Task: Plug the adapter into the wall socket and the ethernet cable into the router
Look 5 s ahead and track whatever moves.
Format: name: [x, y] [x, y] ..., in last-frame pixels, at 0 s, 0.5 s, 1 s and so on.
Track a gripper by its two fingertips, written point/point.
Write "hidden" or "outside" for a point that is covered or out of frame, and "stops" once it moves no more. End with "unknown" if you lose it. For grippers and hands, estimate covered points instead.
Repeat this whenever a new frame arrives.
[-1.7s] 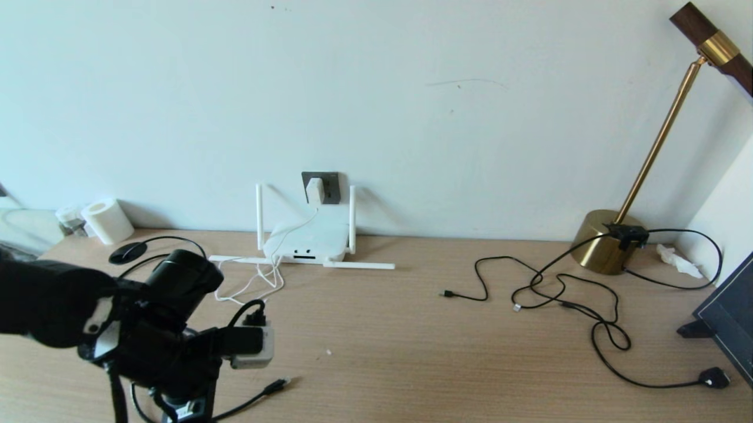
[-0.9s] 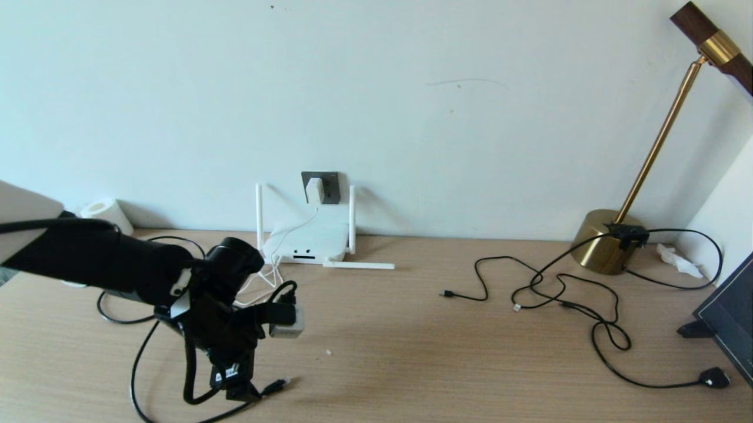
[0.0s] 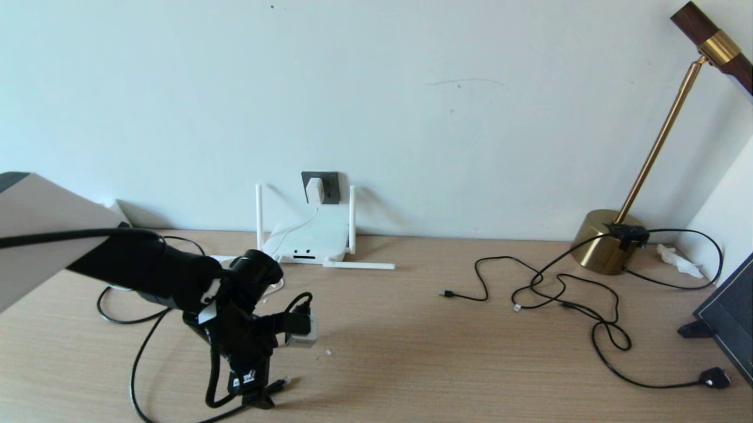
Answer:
black ethernet cable: [165, 321] [165, 320] [167, 312] [183, 288] [208, 253] [233, 217] [266, 191] [287, 190] [293, 207] [292, 221] [289, 233]
left gripper: [274, 407]/[261, 381] [272, 393]/[268, 384] [274, 380]/[271, 373] [307, 315]/[304, 311] [360, 215]/[358, 218] [413, 115]/[413, 124] [511, 80]/[511, 91] [584, 102]/[584, 114] [580, 142]/[579, 154] [574, 174]/[573, 186] [570, 202]/[569, 214]
right gripper: outside outside outside outside outside outside outside outside [679, 76]/[611, 208] [667, 111]/[611, 244] [650, 158]/[612, 292]

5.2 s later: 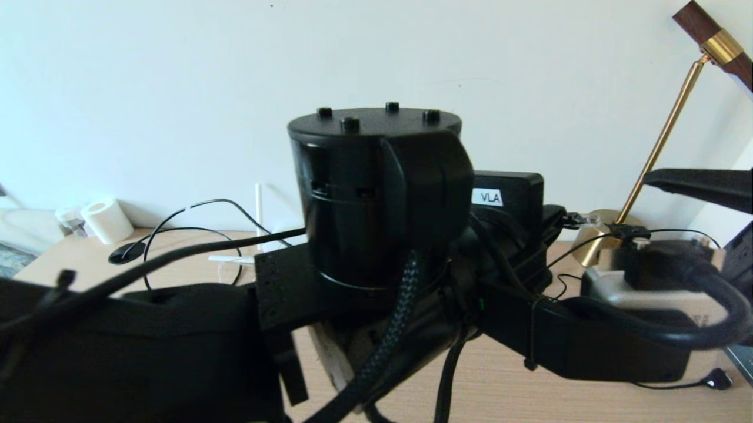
left gripper: [568, 214]/[567, 226] [540, 229]/[539, 240] [511, 243]/[511, 255] [526, 265]/[526, 277] [556, 270]/[556, 282] [568, 272]/[568, 284] [577, 276]/[577, 288] [581, 279]/[581, 291] [574, 265]/[574, 291] [561, 230]/[558, 296] [539, 178]/[532, 306]
right gripper: [644, 177]/[612, 311] [628, 196]/[603, 317] [612, 214]/[595, 323] [602, 242]/[592, 318] [598, 263]/[594, 295] [598, 266]/[594, 289] [598, 266]/[594, 289] [598, 266]/[594, 289] [598, 263]/[594, 286] [596, 255]/[594, 279] [593, 240]/[593, 267]

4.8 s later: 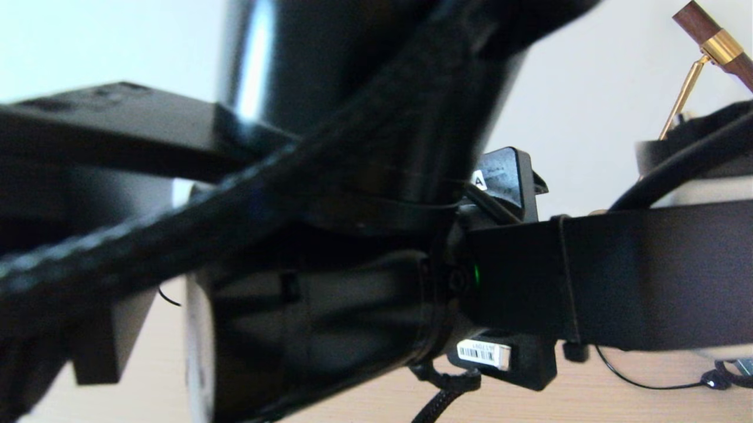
black ethernet cable: [282, 241] hidden [306, 219] [314, 235] [318, 232] [316, 235] [315, 239] [314, 240] [313, 242] stops
left gripper: [548, 190]/[541, 305] [525, 158]/[519, 308] [541, 162]/[533, 318] [542, 185]/[533, 329] [545, 171]/[537, 311] [542, 161]/[537, 298] [537, 158]/[532, 293] [531, 158]/[527, 293] [526, 162]/[522, 297] [523, 175]/[519, 308] [519, 187]/[516, 319]
right gripper: [594, 244]/[594, 270] [591, 233]/[592, 261] [589, 230]/[591, 259] [588, 230]/[591, 259] [585, 243]/[587, 270] [582, 251]/[584, 279] [578, 254]/[581, 282] [574, 255]/[578, 283] stops

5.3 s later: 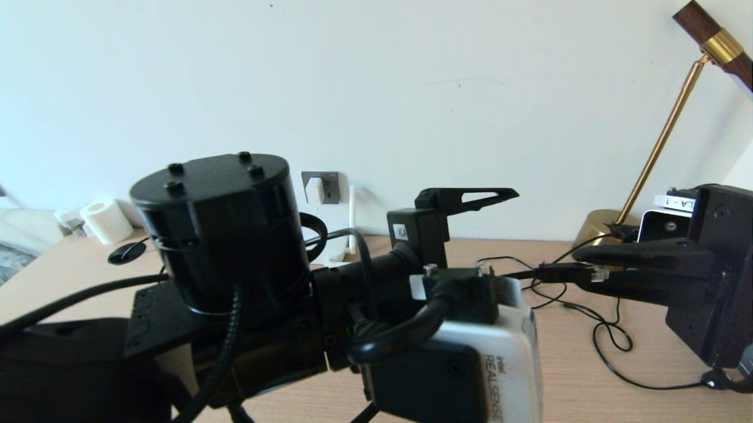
black ethernet cable: [312, 249] [312, 249] [312, 252] [312, 253] [312, 256] [310, 261] [288, 261] [260, 258] [234, 259] [227, 278] [219, 298]
left gripper: [518, 194]/[514, 325] [537, 193]/[531, 326] [542, 204]/[535, 333] [546, 219]/[539, 322] [554, 239]/[549, 300] [559, 258]/[558, 275] [532, 246]/[531, 258] [432, 220]/[435, 228] [343, 201]/[349, 205] [322, 232]/[328, 235] [300, 263]/[307, 265]
right gripper: [572, 255]/[575, 283] [569, 255]/[573, 283] [569, 253]/[573, 281] [566, 254]/[570, 281] [567, 253]/[571, 281] [573, 249]/[573, 282] [609, 215]/[581, 298] outside outside outside outside

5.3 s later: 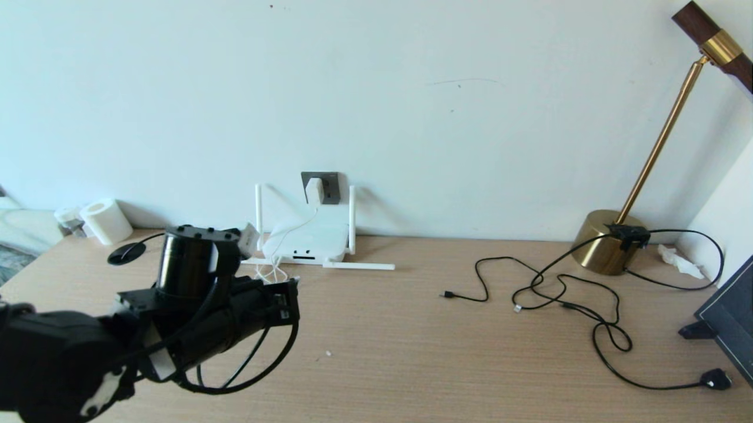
black ethernet cable: [214, 311] [213, 312] [212, 314] [210, 317] [206, 314] [208, 306] [212, 303] [214, 301] [213, 296] stops
left gripper: [286, 283]/[293, 286] [286, 285]/[293, 287] [288, 292]/[295, 294] [286, 303]/[293, 306] [282, 298]/[289, 301] [285, 285]/[292, 288] [293, 281]/[300, 283] [297, 279]/[304, 281] [298, 272]/[305, 274] [300, 264]/[307, 266] [301, 262]/[308, 263]

